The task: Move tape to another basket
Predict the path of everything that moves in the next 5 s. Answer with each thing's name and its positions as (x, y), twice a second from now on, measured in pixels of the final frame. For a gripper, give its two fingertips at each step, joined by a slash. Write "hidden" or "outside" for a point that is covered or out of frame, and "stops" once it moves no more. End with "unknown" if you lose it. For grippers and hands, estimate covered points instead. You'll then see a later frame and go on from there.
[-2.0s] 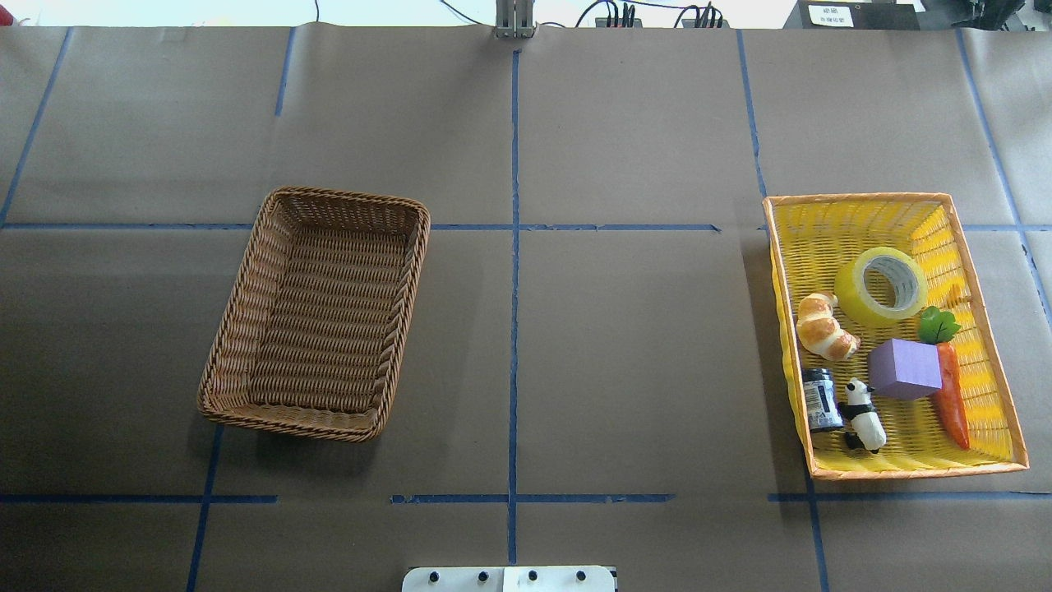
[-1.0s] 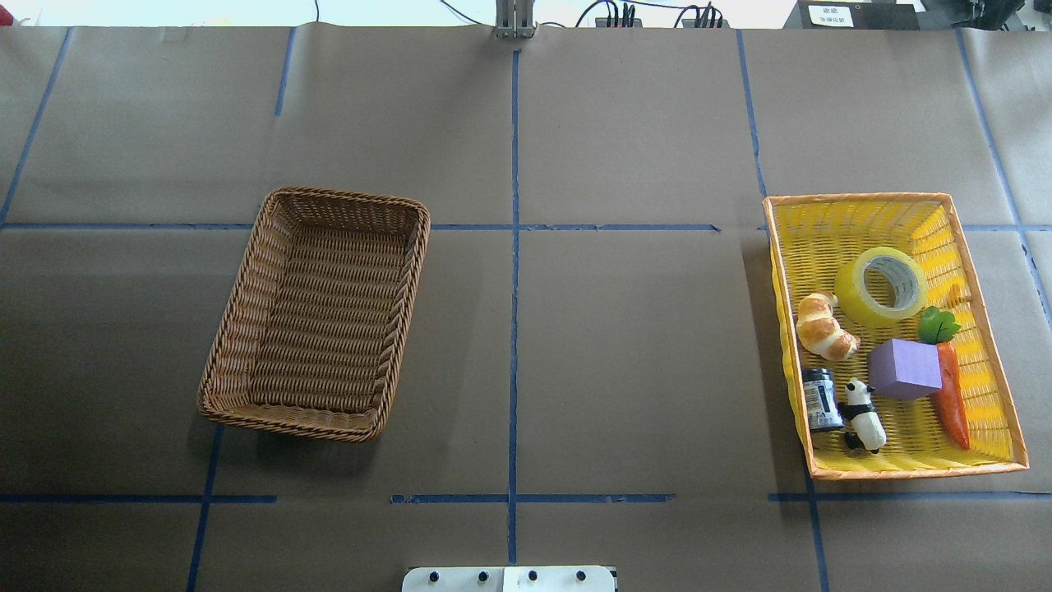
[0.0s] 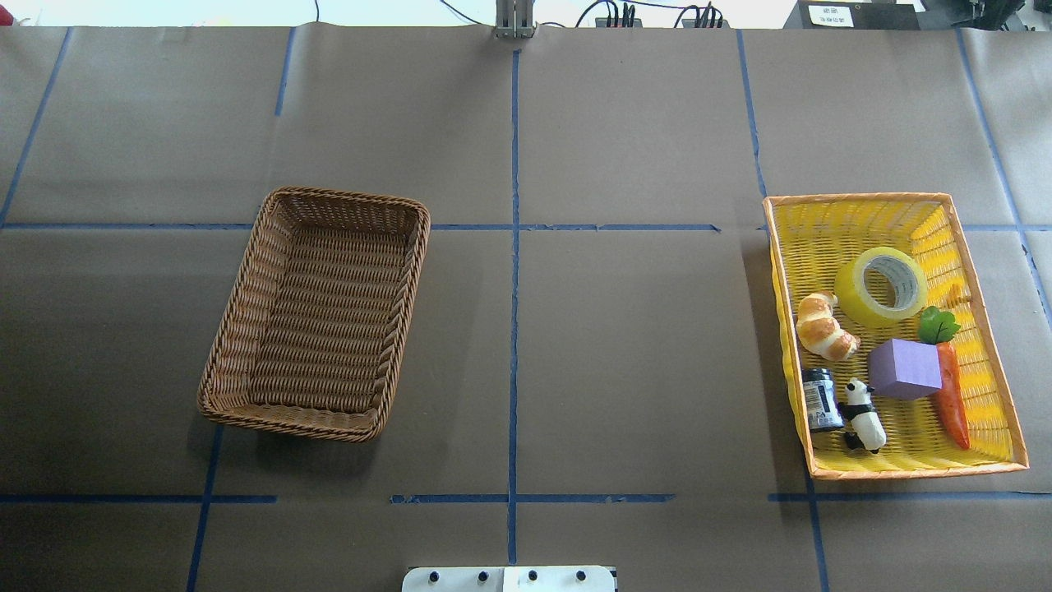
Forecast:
robot's right gripper: outside outside (996, 178)/outside (939, 214)/(997, 210) (896, 246)/(953, 243) (886, 262)/(944, 260) (882, 274)/(939, 270) (880, 284)/(937, 281) (882, 289)/(937, 285) (890, 289)/(914, 288) (895, 285)/(906, 284)

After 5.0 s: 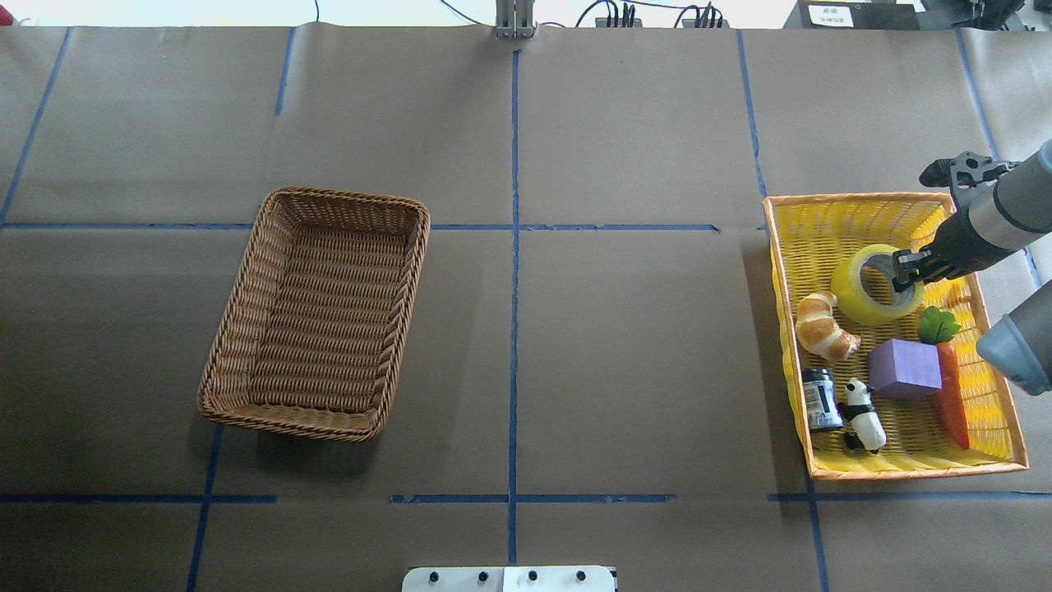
yellow tape roll: (876, 285) (883, 247) (842, 214) (746, 219) (660, 240) (593, 263) (531, 294) (477, 342) (454, 385) (444, 395) (444, 395)
robot's left gripper: outside outside outside outside outside/(36, 216) (104, 222)/(139, 195) (201, 240)/(217, 192) (280, 265)/(276, 195) (334, 311)/(331, 237) (392, 341)/(388, 258) (421, 363)/(419, 278)
robot's right gripper: (895, 286)/(906, 285) (902, 251)/(914, 251) (866, 218)/(877, 219) (769, 234)/(779, 238) (657, 254)/(666, 260) (595, 280)/(602, 287) (539, 305)/(545, 314) (487, 369)/(494, 377) (468, 409)/(477, 415) stops

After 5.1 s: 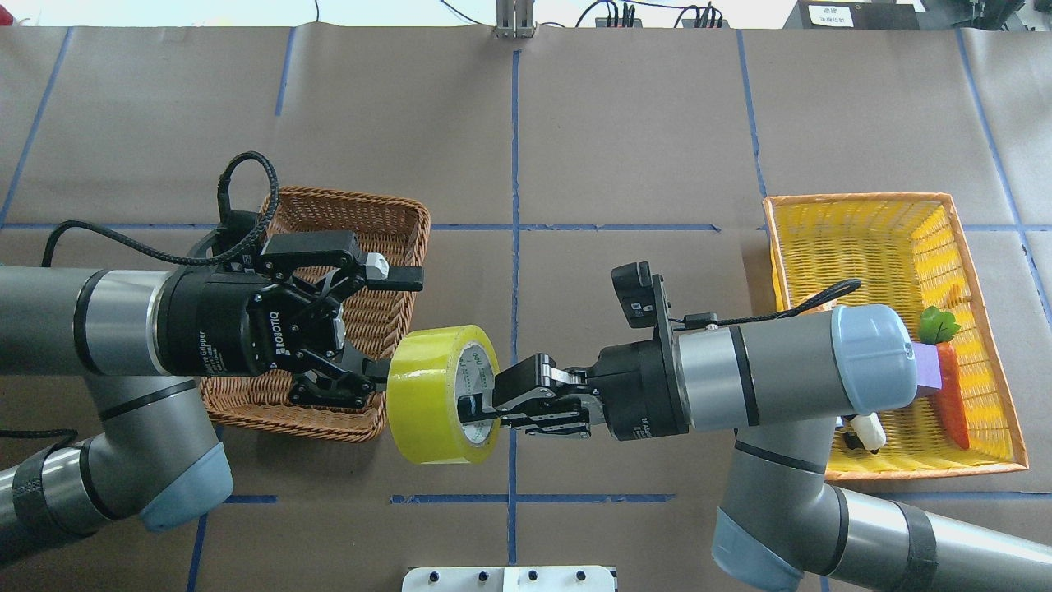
yellow tape roll: (444, 395) (444, 393) (444, 396) (442, 397) (437, 398) (411, 393) (373, 359) (345, 315) (321, 311) stops
robot's left gripper: (424, 367)/(423, 282) (434, 381)/(433, 297) (441, 389)/(441, 306) (453, 377)/(454, 326) (458, 362)/(459, 345) (446, 367)/(446, 349) (364, 307)/(364, 289) (366, 288)/(371, 277) (350, 295)/(360, 290) (355, 319)/(368, 318) (337, 311)/(350, 313)
robot's right gripper: (461, 409)/(470, 416) (461, 408)/(470, 415) (461, 410)/(469, 417) (460, 412)/(468, 419) (454, 404)/(488, 430) (458, 401)/(497, 432) (478, 365)/(517, 399) (562, 242)/(612, 277) (645, 181)/(704, 200) (743, 177)/(810, 175) (838, 190)/(903, 178)

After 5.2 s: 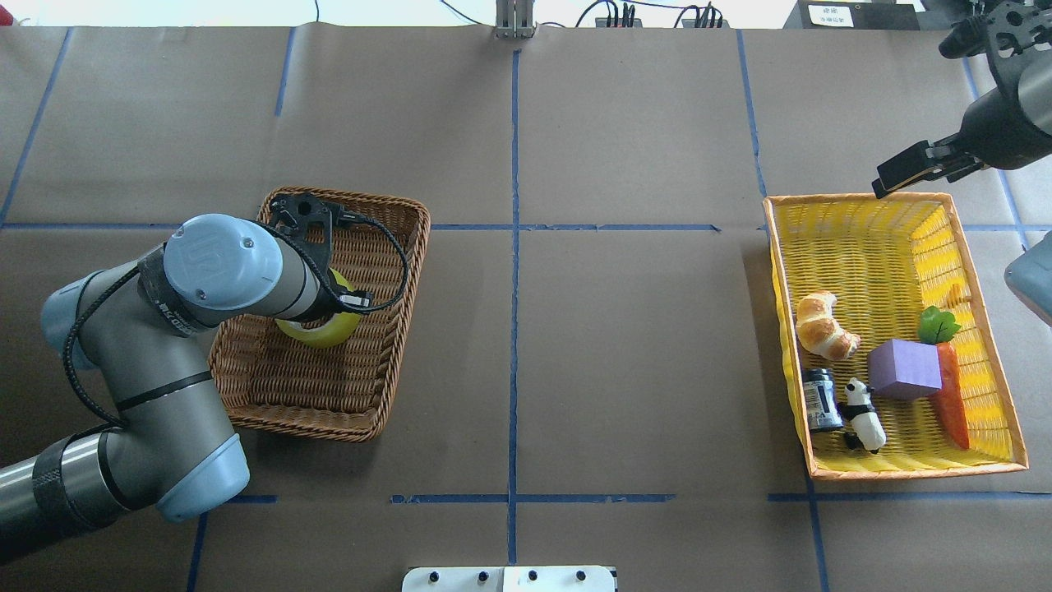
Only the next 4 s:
robot's left gripper: (330, 300)/(353, 305) (289, 276)/(352, 291) (175, 212)/(240, 235) outside/(38, 207) outside outside outside stops
robot's right gripper: (879, 192)/(945, 176) (939, 192)/(1002, 174) (1044, 207)/outside outside outside outside stops

